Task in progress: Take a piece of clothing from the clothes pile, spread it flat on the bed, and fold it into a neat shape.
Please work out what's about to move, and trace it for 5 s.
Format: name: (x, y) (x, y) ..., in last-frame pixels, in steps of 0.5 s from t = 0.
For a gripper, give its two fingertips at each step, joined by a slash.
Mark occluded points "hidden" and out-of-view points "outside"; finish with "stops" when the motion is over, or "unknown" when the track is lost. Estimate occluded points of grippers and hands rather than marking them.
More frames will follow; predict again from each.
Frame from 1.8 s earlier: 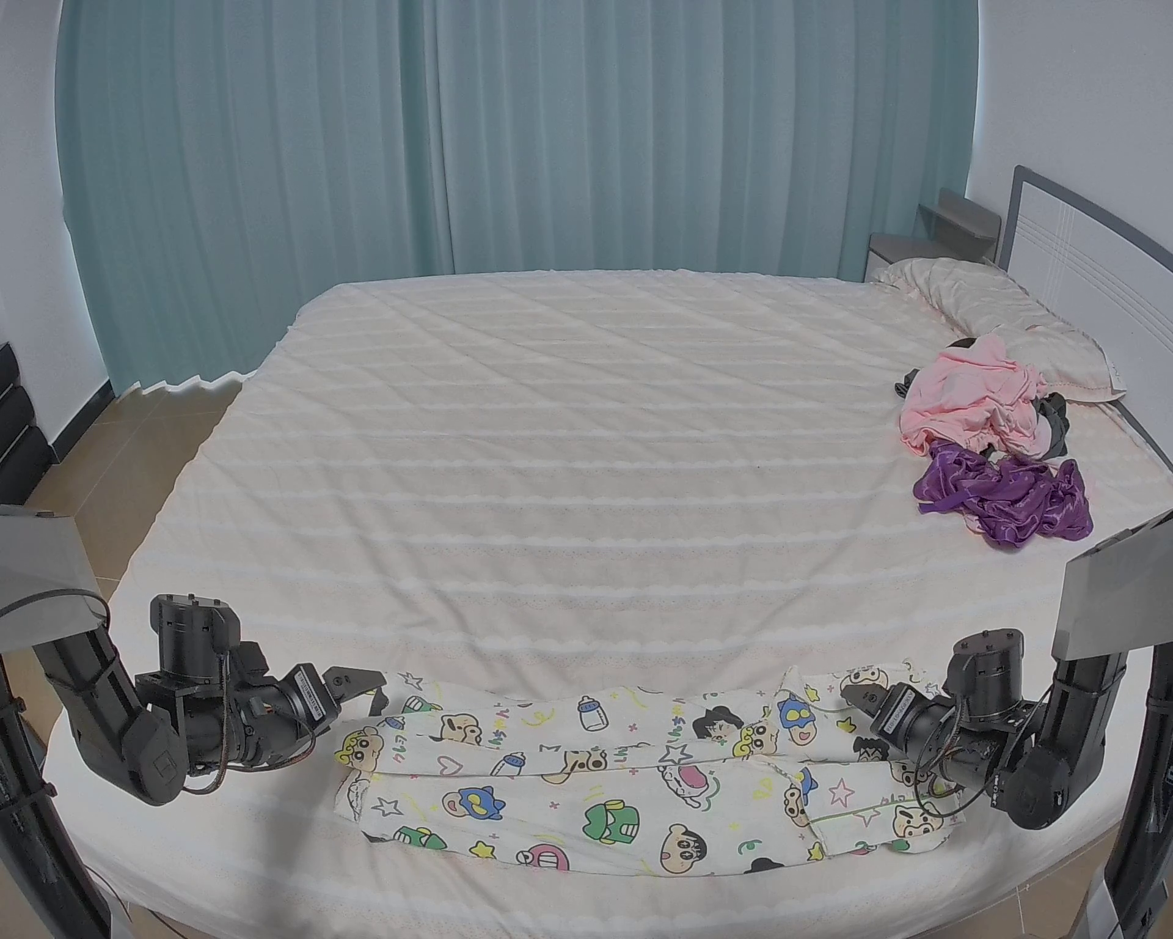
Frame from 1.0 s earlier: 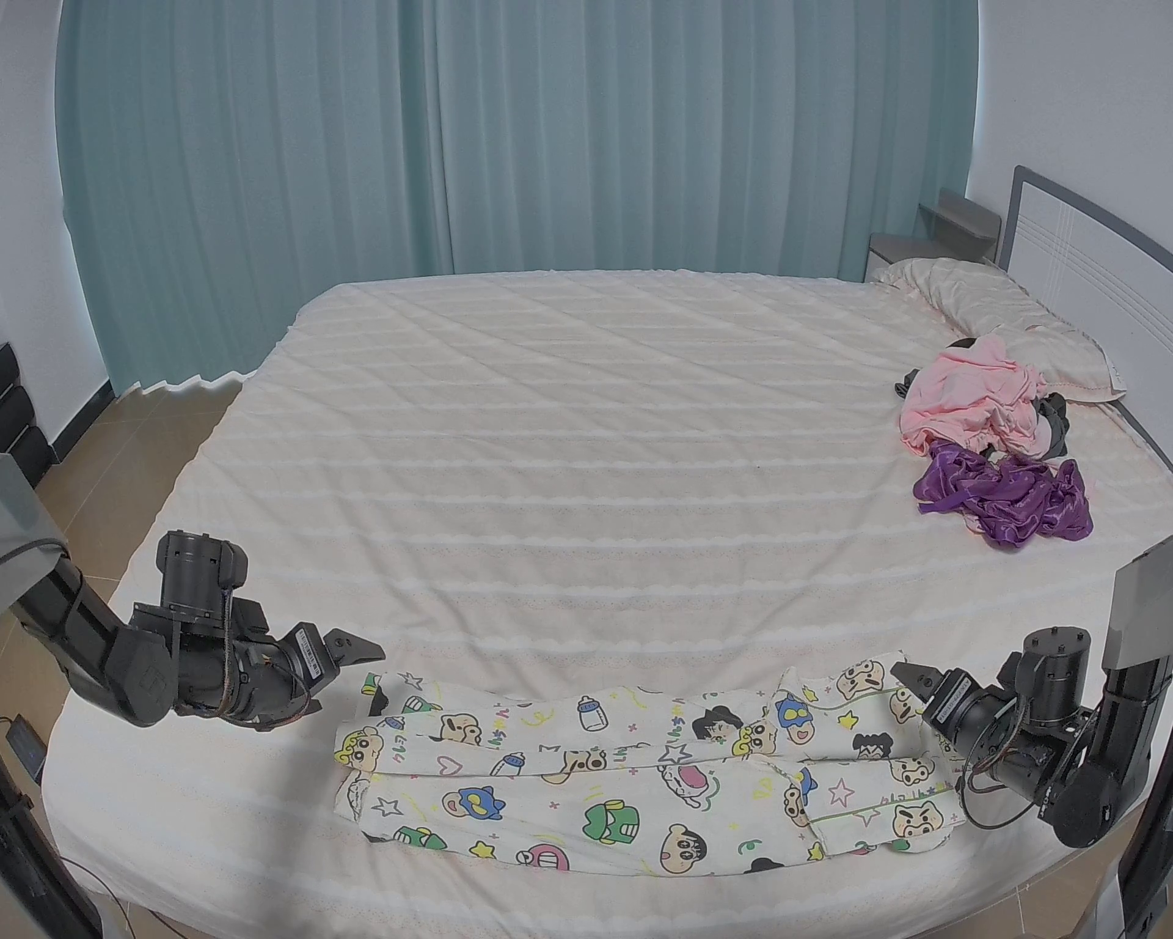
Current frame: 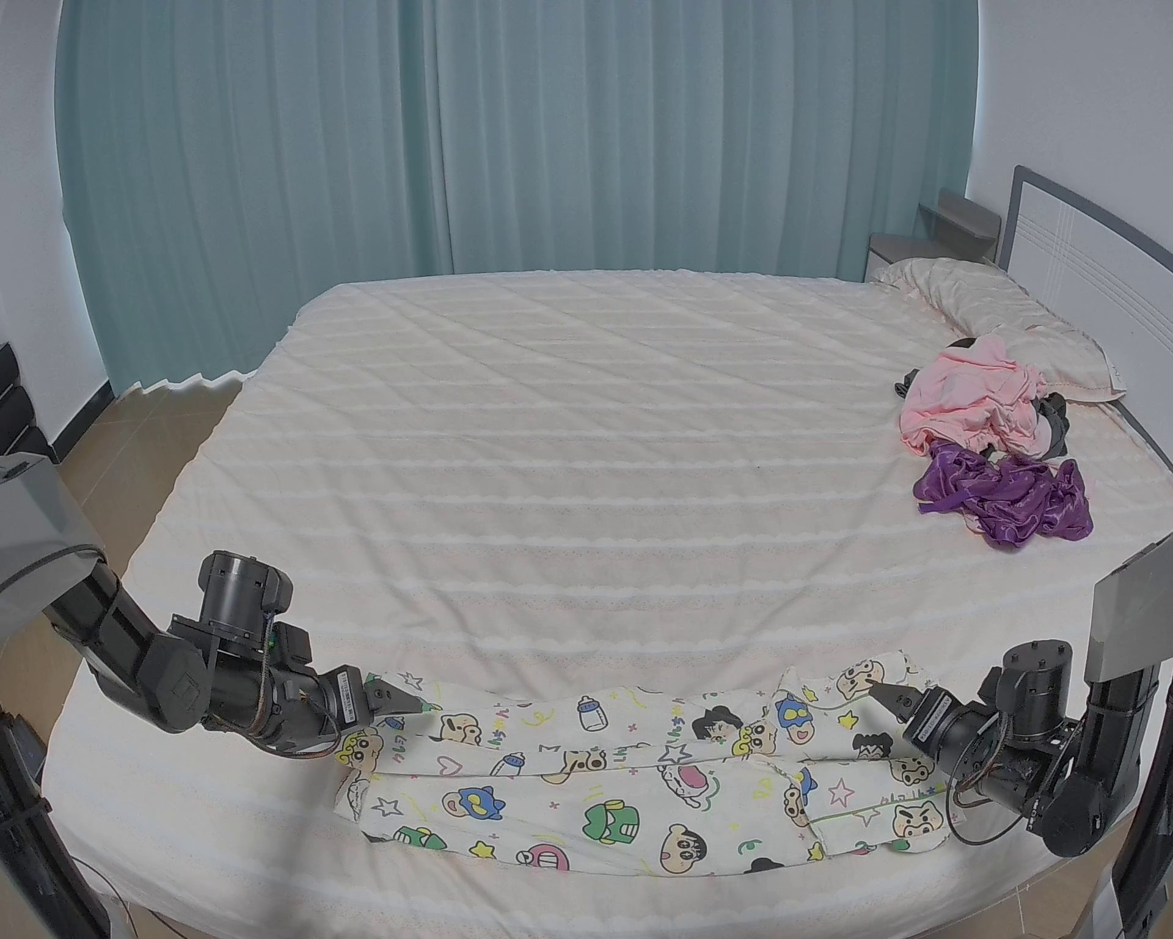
white cartoon-print garment: (653, 770) (653, 770) (653, 770) (645, 763) (637, 756) (627, 745) (624, 740) (636, 751) (648, 762) stops
robot's left gripper: (347, 734)/(418, 708) (371, 725)/(374, 724) (364, 705)/(368, 704) (362, 700)/(365, 699) (360, 643)/(364, 641) (385, 561)/(388, 559) (406, 519)/(409, 517) (373, 598)/(375, 596) (346, 670)/(349, 668) (346, 711)/(349, 710) (346, 711)/(349, 709)
robot's right gripper: (876, 689)/(926, 730) (870, 670)/(925, 705) (821, 665)/(889, 684) (799, 693)/(870, 704) (798, 711)/(868, 722) (795, 700)/(863, 717) (794, 696)/(862, 714) (796, 693)/(862, 714) (802, 686)/(866, 712) (828, 670)/(891, 699) (862, 699)/(922, 730)

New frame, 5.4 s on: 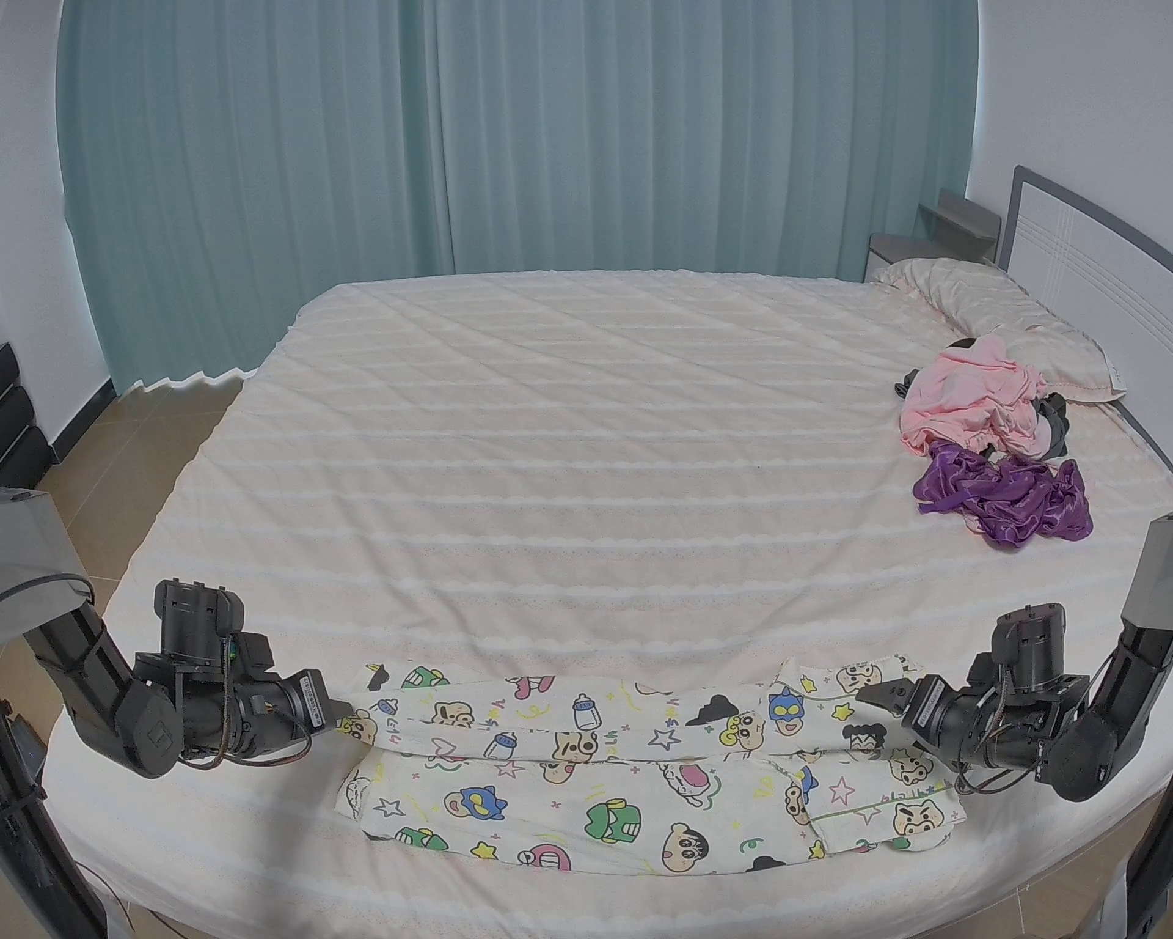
robot's left gripper: (346, 710)/(349, 709) (346, 710)/(349, 709) (346, 710)/(348, 709) (344, 685)/(347, 683) (343, 615)/(346, 613) (346, 601)/(349, 599) (331, 691)/(396, 667) (351, 712)/(418, 700) (385, 713)/(388, 713) (376, 659)/(379, 658) (386, 576)/(389, 574)
robot's right gripper: (862, 694)/(912, 738) (861, 696)/(909, 739) (864, 712)/(904, 747) (897, 709)/(899, 711) (906, 678)/(908, 680) (905, 647)/(907, 649) (903, 662)/(905, 664) (899, 667)/(901, 669) (898, 669)/(900, 671) (901, 663)/(903, 665) (905, 624)/(907, 627)

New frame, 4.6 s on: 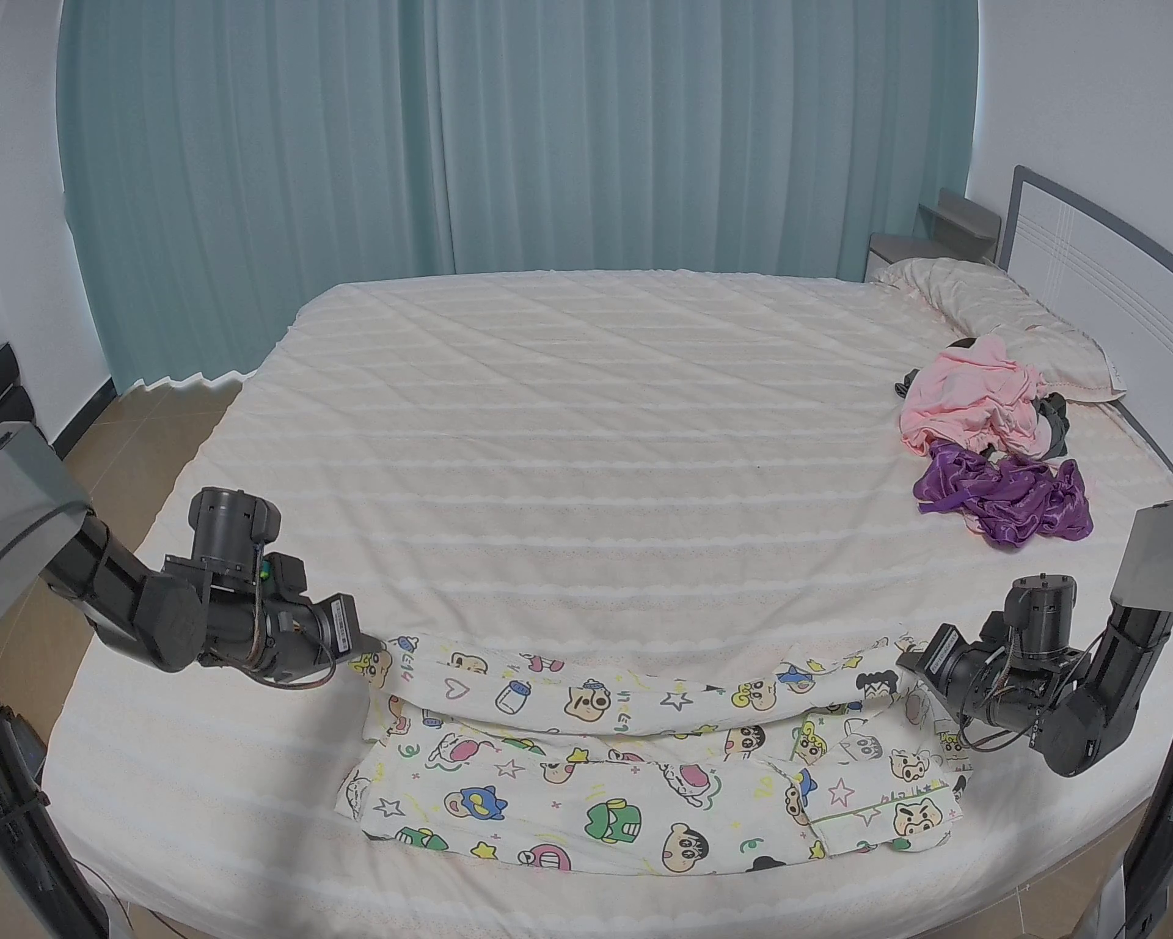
robot's left gripper: (376, 650)/(379, 649) (389, 575)/(391, 572) (370, 594)/(372, 592) (362, 585)/(365, 583) (359, 646)/(362, 644) (347, 711)/(359, 705) (282, 727)/(344, 686) (268, 729)/(329, 686) (269, 737)/(329, 694) (266, 739)/(328, 698) (304, 702)/(379, 683)
robot's right gripper: (902, 659)/(904, 661) (904, 621)/(905, 624) (911, 616)/(912, 619) (918, 611)/(919, 613) (913, 667)/(916, 669) (906, 727)/(914, 734) (911, 673)/(955, 716) (875, 654)/(928, 693) (827, 679)/(888, 710) (827, 721)/(891, 746) (889, 717)/(948, 747)

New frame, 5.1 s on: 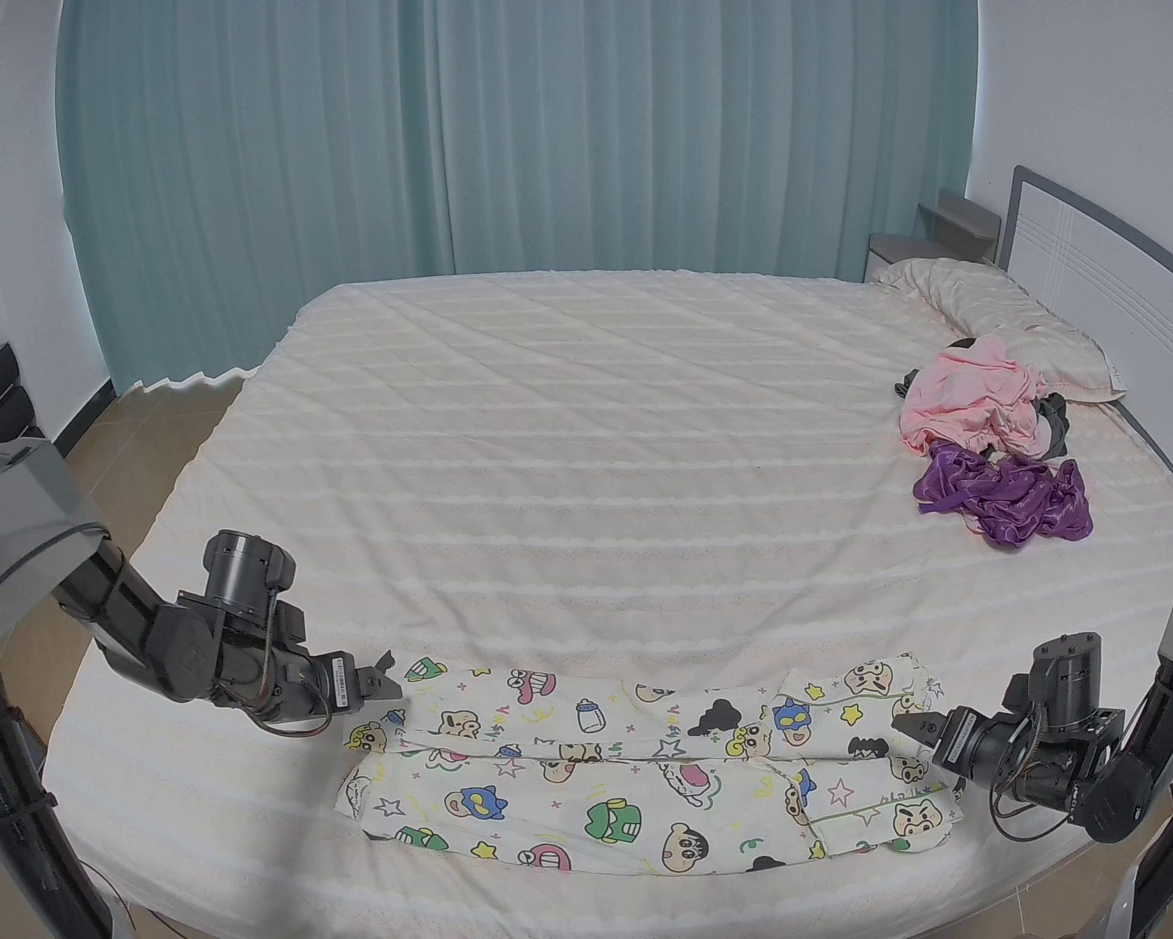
white cartoon-print garment: (653, 765) (653, 765) (649, 764) (633, 761) (597, 756) (526, 746) (477, 739) (517, 746) (569, 754) (595, 757) (607, 758)
robot's left gripper: (317, 706)/(394, 693) (355, 734)/(434, 733) (394, 749)/(407, 749) (373, 725)/(377, 725) (317, 699)/(321, 698) (229, 661)/(232, 660) (186, 635)/(189, 634) (304, 647)/(309, 646) (530, 698)/(536, 697) (649, 699)/(656, 698) (698, 677)/(704, 676)

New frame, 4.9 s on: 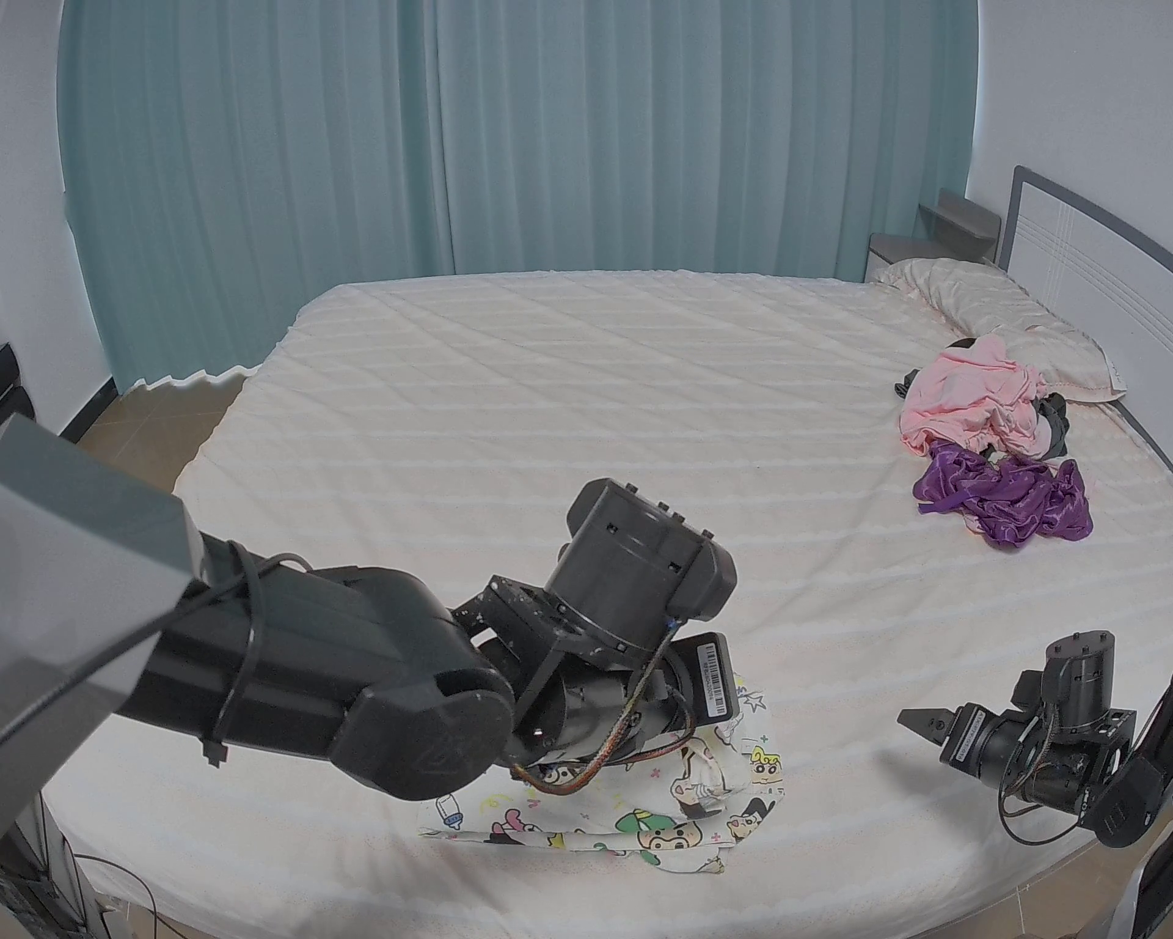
white cartoon-print garment: (607, 757) (610, 761) (610, 761) (618, 744) (623, 735) (655, 734) (675, 735) (687, 736) stops
robot's left gripper: (687, 687)/(694, 685) (650, 692)/(762, 661) (539, 739)/(651, 711) (402, 790)/(491, 751) (408, 795)/(484, 744) (394, 786)/(463, 729) (391, 795)/(460, 739) (392, 800)/(462, 746) stops
robot's right gripper: (904, 715)/(961, 745) (903, 716)/(961, 746) (902, 716)/(959, 747) (892, 719)/(949, 752) (871, 732)/(929, 764) (854, 727)/(911, 761) (803, 684)/(865, 717) (714, 674)/(789, 704) (698, 723)/(777, 744) (776, 635)/(847, 665) (806, 600)/(870, 637)

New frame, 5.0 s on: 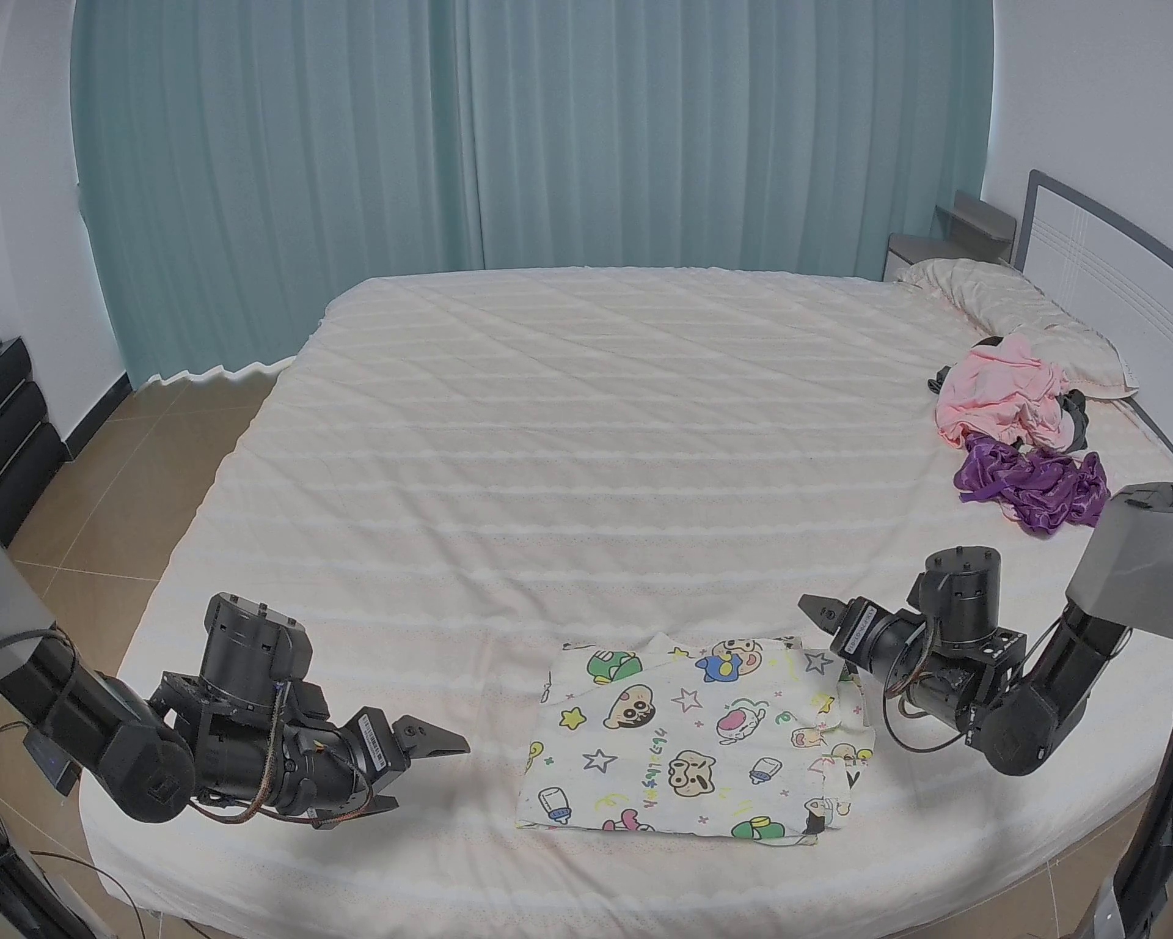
robot's left gripper: (396, 801)/(465, 748) (396, 803)/(465, 751) (396, 804)/(465, 751) (396, 805)/(465, 752) (396, 805)/(465, 753) (402, 791)/(470, 739) (448, 743)/(529, 714) (522, 735)/(605, 711) (559, 734)/(640, 711) (600, 728)/(608, 726) (589, 724)/(596, 721)
robot's right gripper: (806, 600)/(870, 637) (796, 626)/(862, 658) (787, 631)/(851, 663) (824, 640)/(826, 641) (840, 640)/(843, 642) (829, 617)/(884, 657) (839, 704)/(900, 727) (811, 742)/(869, 758) (786, 744)/(842, 759) (795, 741)/(800, 744) (809, 727)/(812, 729)

